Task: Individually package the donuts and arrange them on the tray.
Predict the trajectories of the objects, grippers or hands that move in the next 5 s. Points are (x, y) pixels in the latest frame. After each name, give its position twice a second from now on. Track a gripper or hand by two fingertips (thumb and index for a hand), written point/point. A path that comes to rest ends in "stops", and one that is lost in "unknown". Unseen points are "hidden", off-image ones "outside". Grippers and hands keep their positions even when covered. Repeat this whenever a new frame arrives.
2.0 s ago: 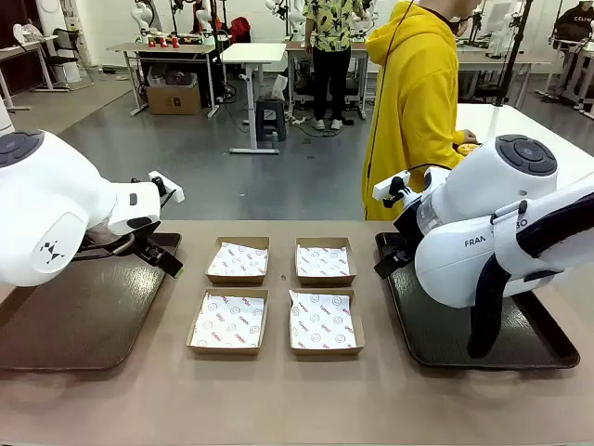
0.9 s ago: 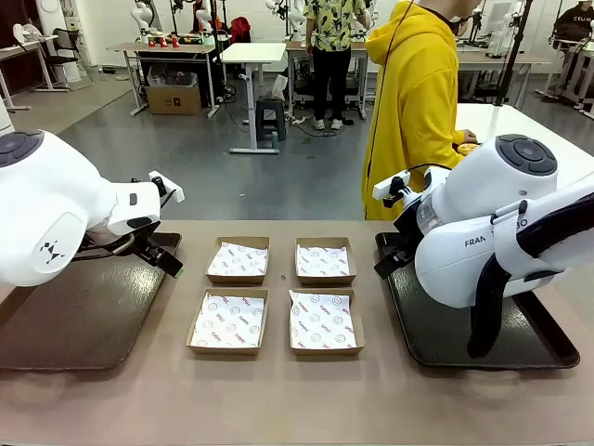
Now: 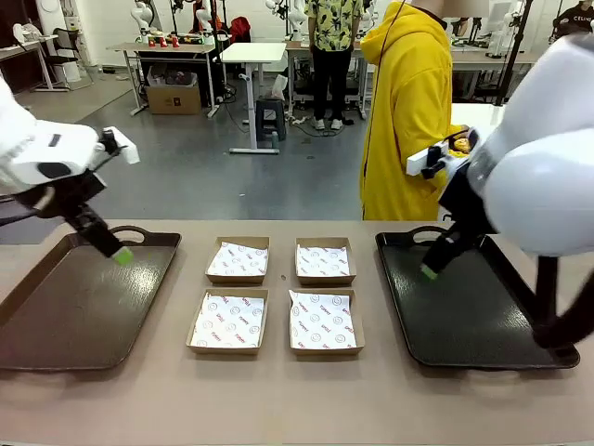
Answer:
small black serving tray: (479, 152) (480, 151) (471, 150) (452, 159) (389, 159) (339, 159) (305, 174) (301, 180) (292, 182) (287, 185) (292, 184)
red glazed donut: hidden hidden (485, 152) (456, 162) (385, 161) (325, 159) (286, 172) (278, 177) (268, 181) (263, 186) (268, 185)
dark donut with white stripes and sprinkles: hidden (484, 139) (488, 142) (471, 154) (409, 157) (357, 159) (322, 177) (318, 183) (316, 185) stops
yellow glazed donut: (466, 145) (460, 140) (454, 137) (442, 145) (390, 146) (350, 147) (330, 163) (329, 168) (319, 166) stops
chocolate sprinkle donut: hidden hidden (450, 145) (424, 151) (364, 148) (319, 146) (295, 157) (290, 162) (275, 163) stops
hand on the left: outside (471, 161)/(467, 170) (462, 163)/(454, 171) (420, 164)/(412, 171) (348, 156)/(342, 164) (288, 150)/(283, 156) (257, 158)/(251, 165) (247, 163)/(241, 169) (228, 166)/(223, 174) (220, 172)/(216, 179) (226, 171)/(221, 178)
hand on the right: (465, 133)/(471, 136) (462, 127)/(467, 130) (471, 133)/(476, 134) (471, 144)/(476, 144) (422, 149)/(428, 151) (383, 155)/(391, 158) (362, 177)/(369, 180) (363, 180)/(371, 187) (356, 177)/(368, 184) stops
robot's left gripper: (130, 258)/(105, 231) (113, 261)/(90, 233) (115, 234)/(99, 230) (43, 193)/(57, 230) (20, 212)/(27, 253) outside outside stops
robot's right gripper: (459, 247)/(426, 272) (493, 233)/(458, 264) (475, 232)/(451, 242) (514, 238)/(540, 217) (550, 238)/outside (560, 240)/outside (551, 256)/(569, 217) stops

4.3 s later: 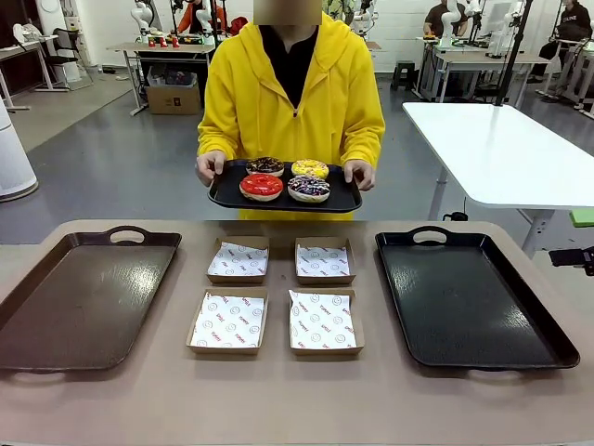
small black serving tray: (285, 186) (290, 184) (295, 183) (300, 180) (304, 177) (305, 176) (306, 175) stops
red glazed donut: (261, 187) (266, 185) (271, 184) (277, 182) (281, 179) (283, 176) (284, 175) stops
dark donut with white stripes and sprinkles: (308, 189) (312, 187) (317, 185) (321, 183) (325, 180) (326, 178) (327, 177) stops
yellow glazed donut: (310, 169) (314, 168) (317, 166) (321, 165) (325, 162) stops
chocolate sprinkle donut: (265, 167) (270, 166) (274, 165) (279, 163) (283, 160) (285, 159) stops
hand on the left: (218, 172)/(213, 179) (224, 171)/(219, 178) (230, 171)/(225, 177) (236, 169)/(231, 176) (242, 167)/(236, 173) (243, 165)/(237, 172) (244, 165)/(239, 173) stops
hand on the right: (349, 181)/(359, 186) (353, 181)/(363, 185) (357, 181)/(366, 184) (361, 180)/(370, 182) (363, 176)/(373, 180) (358, 174)/(373, 181) (361, 174)/(374, 181) (362, 171)/(373, 178) stops
robot's left gripper: outside outside outside outside (62, 188)/(34, 221) (144, 258)/(96, 266) (194, 276)/(148, 275) (216, 280)/(171, 276) (215, 278)/(170, 275) (216, 281)/(171, 277) (221, 303)/(177, 298)

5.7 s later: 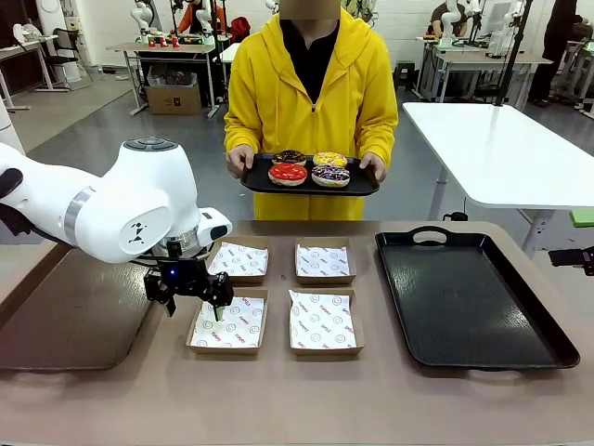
paper-lined cardboard box: (227, 321) (227, 321) (226, 321) (220, 291) (215, 261) (210, 232) (209, 216) stops
red glazed donut: (288, 175) (288, 175) (287, 175) (286, 174) (285, 173) (285, 172) (286, 171) (286, 174) (284, 168) (251, 178) (216, 212)
hand on the left: (249, 167)/(243, 174) (249, 167)/(243, 174) (248, 168)/(242, 175) (247, 167)/(241, 174) (247, 166)/(241, 172) (247, 163)/(239, 171) (248, 158)/(236, 168) (289, 159)/(280, 167) (297, 159)/(290, 169) (242, 170)/(243, 177) (197, 193)/(209, 208)
hand on the right: (361, 167)/(375, 177) (359, 168)/(375, 177) (357, 169)/(375, 177) (357, 169)/(375, 177) (356, 169)/(374, 177) (359, 169)/(374, 176) (363, 173)/(374, 176) (365, 174)/(374, 177) (366, 176)/(375, 179) stops
robot's left gripper: (219, 318)/(175, 314) (214, 322)/(181, 319) (204, 322)/(192, 321) (198, 321)/(198, 321) (194, 278)/(194, 278) (175, 207)/(174, 207) (179, 199)/(178, 199) stops

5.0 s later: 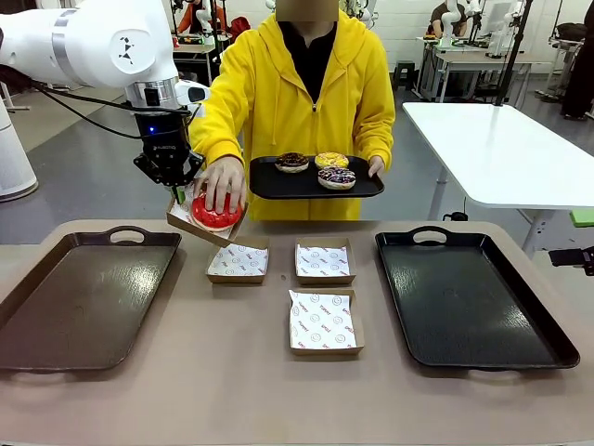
paper-lined cardboard box: (208, 212) (208, 211) (208, 211) (192, 212) (152, 223) (110, 245) (94, 251) (95, 249) (90, 265) (88, 277) (87, 286)
small black serving tray: (316, 177) (316, 179) (308, 179) (296, 179) (298, 178) (303, 176) (307, 174) (309, 172) stops
red glazed donut: (216, 212) (215, 213) (217, 212) (202, 214) (164, 226) (124, 248) (109, 255) (110, 254) (104, 268) (102, 279) (102, 287)
dark donut with white stripes and sprinkles: (336, 177) (336, 179) (329, 179) (318, 180) (319, 179) (324, 176) (327, 174) (329, 173) stops
yellow glazed donut: (331, 162) (330, 163) (324, 164) (314, 164) (316, 163) (321, 162) (325, 161) (328, 159) stops
chocolate sprinkle donut: (291, 163) (291, 164) (283, 165) (273, 164) (274, 163) (280, 162) (285, 160) (288, 158) stops
hand on the left: (197, 193)/(209, 208) (197, 185)/(205, 195) (230, 170)/(236, 187) (232, 172)/(228, 180) (233, 170)/(229, 180) (238, 169)/(235, 178) (243, 166)/(239, 175) (246, 164)/(242, 173) stops
hand on the right: (370, 175)/(379, 178) (369, 176)/(378, 178) (363, 176)/(371, 177) (353, 178)/(361, 180) (355, 176)/(363, 179) (360, 174)/(368, 177) (364, 172)/(372, 175) (366, 171)/(374, 174) outside outside outside
robot's left gripper: (180, 200)/(179, 200) (180, 200)/(179, 200) (180, 201)/(180, 201) (173, 202)/(173, 202) (110, 211)/(110, 211) (65, 233)/(64, 233) (65, 239)/(64, 239) (65, 238)/(64, 238) (60, 248)/(60, 248) (58, 274)/(57, 274) (56, 286)/(55, 286)
robot's right gripper: (553, 257)/(571, 219) (553, 257)/(571, 219) (553, 257)/(571, 219) (539, 260)/(548, 223) (460, 249)/(442, 217) (405, 261)/(375, 244) (399, 265)/(368, 250) (398, 265)/(368, 249) (392, 279)/(352, 272) (381, 311)/(333, 308) (386, 326)/(338, 325)

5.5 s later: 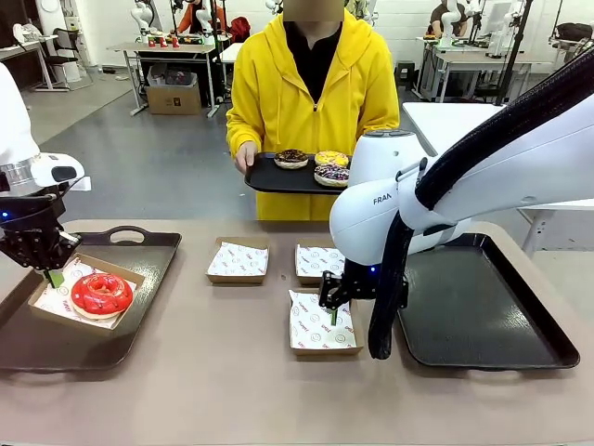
paper-lined cardboard box: (86, 295) (88, 296) (93, 301) (95, 311) (97, 321) stops
paper-lined cardboard box: (325, 321) (325, 321) (325, 321) (325, 321) (325, 321) (325, 321) (327, 320) (330, 306) (347, 254) (348, 219) (331, 219)
red glazed donut: (101, 295) (102, 298) (107, 303) (109, 311) (110, 320) stops
hand on the left: (250, 164)/(246, 174) (250, 164)/(246, 174) (250, 164)/(246, 173) (250, 164)/(246, 173) (250, 164)/(246, 174) (249, 164)/(246, 174) (249, 164)/(245, 174) (249, 164)/(245, 174) (250, 162)/(243, 173) (251, 151)/(239, 171) (338, 156)/(328, 165)
robot's left gripper: (56, 285)/(56, 285) (57, 288)/(57, 288) (62, 294)/(61, 294) (67, 305)/(66, 305) (85, 304)/(48, 303) (89, 304)/(44, 302) (90, 303)/(42, 302) (93, 273)/(48, 286) (8, 200)/outside outside outside
robot's right gripper: (383, 324)/(336, 322) (382, 322)/(335, 320) (379, 325)/(333, 322) (380, 325)/(334, 322) (361, 329)/(352, 329) (362, 332)/(354, 331) (358, 332)/(357, 332) (360, 320)/(359, 320) (394, 255)/(393, 255) (383, 220)/(382, 220) (363, 217)/(362, 217)

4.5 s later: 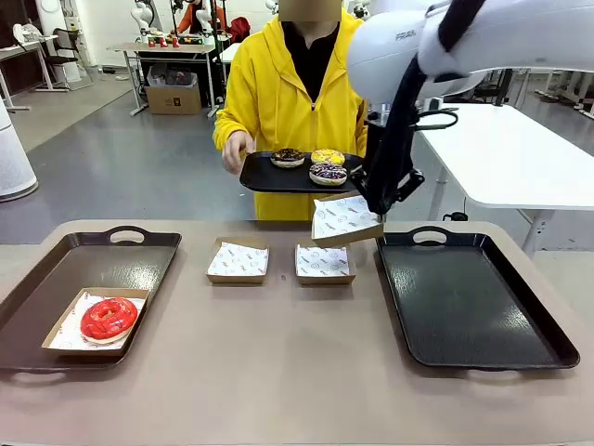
paper-lined cardboard box: (348, 219) (331, 219) (326, 216) (326, 216) (326, 216) (326, 217) (327, 217) (346, 217) (366, 216) (411, 244) (431, 265)
small black serving tray: (307, 173) (303, 173) (302, 174) (305, 177) (304, 177) (302, 177) (300, 177) (295, 177) (290, 177) (296, 176) (305, 175)
dark donut with white stripes and sprinkles: (328, 174) (324, 174) (321, 175) (307, 175) (310, 186) (316, 201) (323, 216) (342, 215) (361, 215) (404, 245) (425, 266)
yellow glazed donut: (328, 158) (325, 159) (322, 160) (324, 161) (323, 162) (321, 163) (319, 164) (315, 164) (310, 164) (316, 163) (324, 162)
chocolate sprinkle donut: (287, 158) (284, 158) (281, 160) hidden hidden hidden (278, 164) (274, 164) (269, 164) (275, 162) (283, 161)
hand on the left: (251, 151)/(239, 171) (338, 156)/(328, 165) (334, 165)/(325, 182) (316, 168)/(306, 184) (291, 169)/(282, 183) (264, 169)/(257, 181) (237, 169)/(232, 179) (232, 170)/(227, 179) (227, 171)/(223, 179) (233, 169)/(228, 178) (241, 167)/(237, 177)
hand on the right: outside outside outside outside outside outside outside outside (345, 175)/(355, 178) (354, 174)/(363, 178) (362, 173)/(371, 177)
robot's left gripper: outside outside outside outside outside outside outside outside outside (51, 175)/(27, 211) (121, 208)/(85, 231)
robot's right gripper: (383, 220)/(382, 220) (363, 217)/(362, 217) (357, 215)/(356, 215) (358, 214)/(357, 214) (358, 214)/(357, 214) (358, 214)/(357, 214) (358, 214)/(357, 214) (358, 214)/(357, 214) (376, 207)/(375, 207) (453, 248)/(452, 248) (473, 270)/(472, 270)

